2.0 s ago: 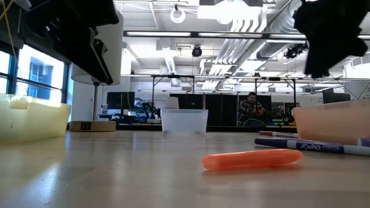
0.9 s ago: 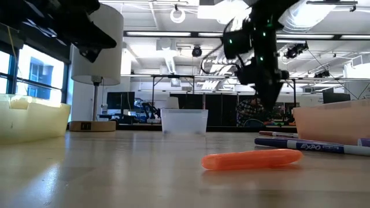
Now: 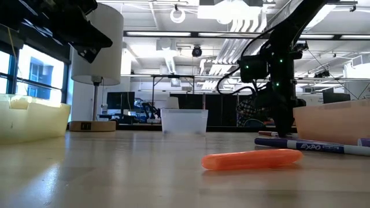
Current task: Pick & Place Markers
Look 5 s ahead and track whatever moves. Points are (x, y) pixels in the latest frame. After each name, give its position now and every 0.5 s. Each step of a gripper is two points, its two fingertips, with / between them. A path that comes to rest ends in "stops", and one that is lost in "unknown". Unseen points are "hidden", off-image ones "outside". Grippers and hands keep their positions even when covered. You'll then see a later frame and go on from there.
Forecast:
white marker with red cap: (281, 135) (259, 108) (246, 91) hidden hidden hidden hidden hidden hidden hidden hidden
robot's left gripper: (111, 42)/(111, 42) (116, 62)/(114, 60) (118, 79)/(115, 75) (118, 79)/(115, 75) (118, 79)/(115, 75) (118, 80)/(115, 76) (120, 75)/(117, 71) (78, 74)/(73, 69) outside outside outside
robot's right gripper: (284, 141)/(286, 140) (277, 124)/(277, 124) (208, 71)/(209, 71) (186, 101)/(187, 102) (184, 107)/(188, 109) (187, 78)/(187, 78) (221, 42)/(221, 42) (233, 48)/(233, 48) (232, 48)/(232, 48) (231, 44)/(231, 44) (231, 43)/(231, 44)

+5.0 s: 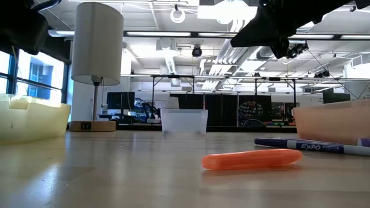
yellow highlighter: hidden hidden hidden hidden (9, 81) (15, 62) (16, 72) hidden hidden hidden hidden
robot's left gripper: outside outside outside outside outside (19, 51)/(19, 50) (3, 90)/(4, 90) (15, 88)/(18, 85) (25, 72)/(28, 65) (79, 69)/(79, 69) (136, 113)/(136, 113)

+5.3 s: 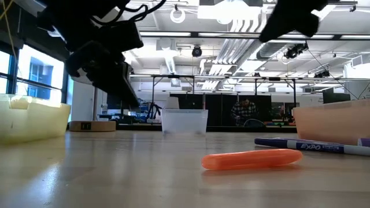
pink marker: hidden hidden hidden hidden hidden hidden hidden (313, 28) (193, 55) (184, 106) hidden
robot's left gripper: (138, 106)/(138, 106) (128, 98)/(128, 98) (134, 91)/(134, 91) (139, 85)/(139, 85) (138, 85)/(138, 85) (138, 84)/(138, 84) (138, 84)/(138, 84) (137, 84)/(137, 84) (132, 89)/(132, 89) (113, 103)/(113, 103) (111, 103)/(111, 103)
robot's right gripper: (261, 41)/(261, 41) outside outside outside outside outside outside (323, 34)/(324, 35) (189, 56)/(190, 57) (185, 109)/(186, 109) (184, 111)/(189, 112)

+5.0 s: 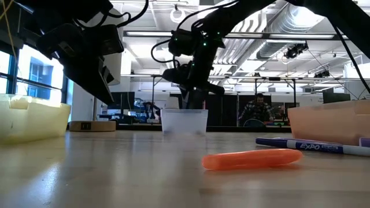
robot's left gripper: (111, 103)/(111, 103) (126, 98)/(126, 98) (154, 87)/(153, 81) (197, 83)/(205, 77) (222, 110)/(234, 108) (243, 103)/(258, 100) (260, 127)/(278, 129) (246, 142)/(261, 148) (253, 141)/(268, 147) (233, 179)/(244, 192) (224, 188)/(226, 189)
robot's right gripper: (184, 111)/(189, 112) (209, 86)/(212, 87) (242, 41)/(242, 41) (255, 25)/(255, 25) (258, 22)/(258, 22) (262, 27)/(262, 27) (269, 21)/(269, 21) (271, 15)/(271, 15) (271, 22)/(271, 22) (272, 18)/(272, 18) outside

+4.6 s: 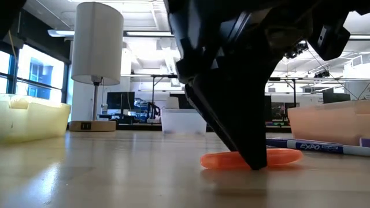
orange highlighter: (251, 158) (249, 155) (177, 116) (94, 62) (25, 76) hidden hidden hidden hidden hidden hidden
robot's left gripper: (231, 183)/(241, 193) (221, 186)/(223, 187) (173, 120)/(173, 120) (95, 63)/(94, 63) (15, 85)/(16, 84) (15, 101)/(21, 99) (59, 55)/(60, 48) (113, 41)/(112, 41) (142, 92)/(142, 92) (141, 96)/(141, 96) (147, 88)/(147, 88)
robot's right gripper: (272, 13)/(272, 13) outside outside outside outside outside outside (271, 5)/(271, 5) (256, 36)/(256, 36) outside outside

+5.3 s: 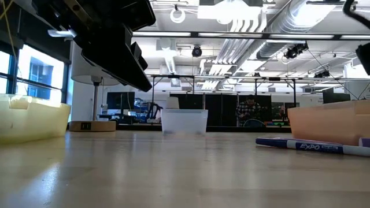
purple highlighter: (365, 142) (364, 142) hidden (345, 54) (347, 92) hidden hidden hidden hidden hidden hidden
robot's left gripper: (147, 88)/(147, 88) (146, 89)/(146, 89) (144, 88)/(144, 88) (144, 87)/(144, 87) (138, 85)/(138, 85) (150, 90)/(145, 82) (137, 63)/(131, 60) outside outside outside outside
robot's right gripper: outside outside outside outside outside (351, 94)/(358, 95) (307, 64)/(310, 69) outside outside/(217, 7) stops

